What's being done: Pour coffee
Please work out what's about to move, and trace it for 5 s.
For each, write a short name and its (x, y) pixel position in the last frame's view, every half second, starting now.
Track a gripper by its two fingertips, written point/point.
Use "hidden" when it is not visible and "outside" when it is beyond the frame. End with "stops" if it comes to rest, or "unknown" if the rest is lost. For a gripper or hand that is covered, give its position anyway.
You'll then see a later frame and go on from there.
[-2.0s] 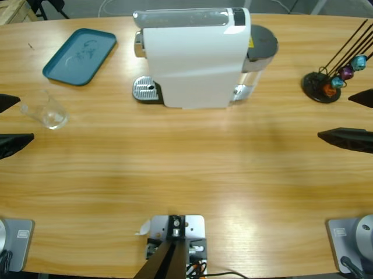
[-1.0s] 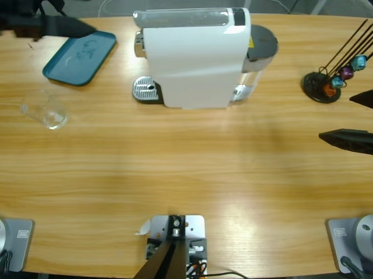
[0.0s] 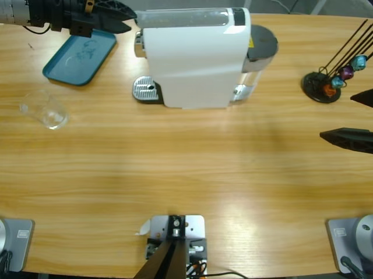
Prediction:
silver coffee machine lever lid: (181, 18) (182, 18) (214, 5) (221, 2) stops
robot's left gripper: (119, 13)/(119, 13) (124, 7)/(124, 7) outside outside (55, 57)/(84, 91) (64, 47)/(94, 79) (64, 47)/(94, 79) (64, 47)/(94, 79) (65, 48)/(94, 79) (70, 54)/(99, 86) (70, 54)/(100, 86)
robot's right gripper: (343, 134)/(369, 101) (343, 134)/(369, 101) (342, 134)/(369, 101) (372, 85)/outside (359, 76)/outside (347, 71)/(363, 74) (355, 70)/(364, 72) (361, 75)/(361, 75) (362, 72)/(362, 72) outside (372, 33)/(372, 33)

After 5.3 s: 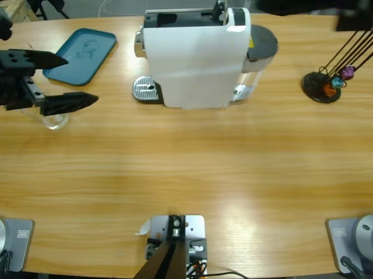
silver coffee machine lever lid: (221, 2) hidden hidden (221, 2) (221, 2) (221, 2) (221, 2) hidden (221, 2) (215, 2) (187, 7)
blue coffee capsule: hidden (138, 23) (149, 14) (158, 8) (162, 10) (163, 12) hidden hidden hidden hidden hidden
robot's left gripper: (52, 54)/(81, 92) (42, 66)/(70, 105) (44, 77)/(71, 114) (44, 77)/(71, 114) (45, 77)/(72, 113) (45, 75)/(72, 112) (46, 74)/(73, 110) (33, 80)/(62, 109) (15, 76)/(46, 100) (16, 80)/(47, 106) (18, 84)/(48, 110)
robot's right gripper: (292, 0)/(292, 0) (165, 22)/(165, 22) (169, 13)/(169, 13) (177, 8)/(177, 8) (180, 11)/(180, 11) (176, 18)/(187, 4) (172, 12)/(172, 12) (211, 26)/(211, 26) outside outside outside

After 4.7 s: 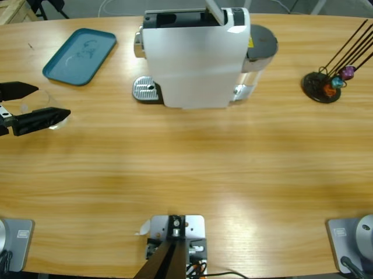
silver coffee machine lever lid: (211, 2) (180, 10) (180, 14) (180, 19) stops
clear glass cup: (44, 110) (44, 110) (44, 110) (44, 110) (44, 110) (44, 110) (44, 110) (44, 110) (43, 110) (82, 96) (100, 89)
robot's left gripper: (17, 84)/(48, 110) (18, 84)/(48, 110) (19, 85)/(49, 110) (19, 85)/(49, 110) outside/(26, 84) outside/(33, 93) (5, 108)/(46, 103) (16, 112)/(55, 107) (37, 106)/(37, 106) (71, 86)/(71, 86) (90, 73)/(90, 73)
robot's right gripper: outside (168, 4)/(168, 4) (170, 12)/(170, 12) (144, 21)/(189, 26) (171, 9)/outside (237, 142)/(263, 111) (239, 147)/(264, 116) (232, 149)/(257, 120) (228, 151)/(254, 122) (255, 148)/(279, 112) (289, 151)/(313, 114)

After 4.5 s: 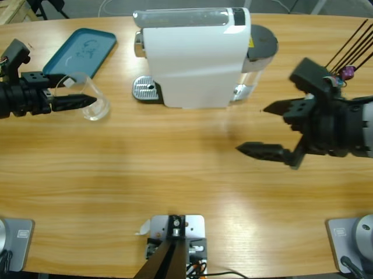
clear glass cup: (82, 96) (100, 89) (119, 82) (138, 74) stops
robot's left gripper: (71, 86)/(71, 86) (90, 73)/(90, 73) (118, 61)/(118, 61) (134, 64)/(134, 64) (136, 48)/(141, 81) (134, 49)/(139, 82) (88, 41)/(103, 74) (72, 60)/(90, 91) (66, 60)/(87, 88) (67, 62)/(88, 89) (70, 65)/(90, 92)
robot's right gripper: (255, 148)/(279, 112) (289, 151)/(313, 114) (294, 148)/(320, 113) (294, 147)/(321, 112) (293, 146)/(319, 112) (292, 147)/(319, 113) (297, 131)/(327, 104) outside outside outside outside

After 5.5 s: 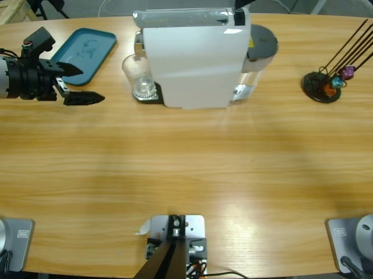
robot's left gripper: (70, 66)/(91, 93) (73, 70)/(93, 96) (74, 74)/(93, 100) (76, 75)/(95, 101) (75, 75)/(95, 101) (75, 75)/(94, 101) (75, 75)/(94, 102) (75, 77)/(94, 103) (75, 80)/(94, 106) stops
robot's right gripper: (250, 1)/(250, 1) (249, 4)/(249, 4) (245, 7)/(245, 7) outside outside outside (251, 0)/(251, 0) (248, 8)/(248, 8) outside outside outside

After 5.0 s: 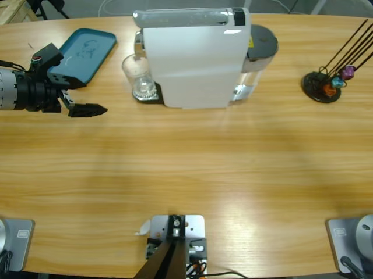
robot's left gripper: (75, 80)/(95, 106) (67, 71)/(88, 98) (63, 67)/(85, 95) (59, 65)/(81, 92) (54, 63)/(77, 91) (53, 62)/(76, 90) (53, 62)/(76, 90) (49, 60)/(72, 89) stops
robot's right gripper: outside outside (282, 12)/outside (246, 71)/(277, 48) (279, 101)/(305, 74) (283, 99)/(311, 74) (285, 98)/(314, 73) (286, 100)/(316, 76) stops

